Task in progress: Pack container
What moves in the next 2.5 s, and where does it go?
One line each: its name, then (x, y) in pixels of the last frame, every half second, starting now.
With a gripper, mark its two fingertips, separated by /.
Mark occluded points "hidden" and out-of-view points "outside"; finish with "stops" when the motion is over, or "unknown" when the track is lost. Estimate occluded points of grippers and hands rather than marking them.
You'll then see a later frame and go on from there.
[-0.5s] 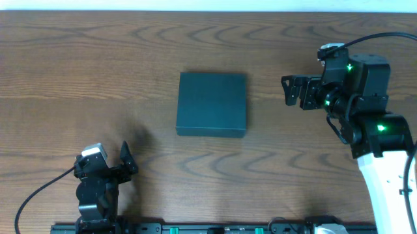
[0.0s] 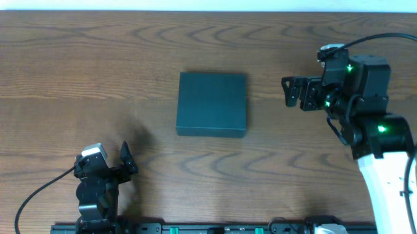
robot's right gripper: (282, 80)/(317, 77) (309, 128)/(353, 123) (297, 155)/(335, 150) (288, 163)/(321, 160) stops

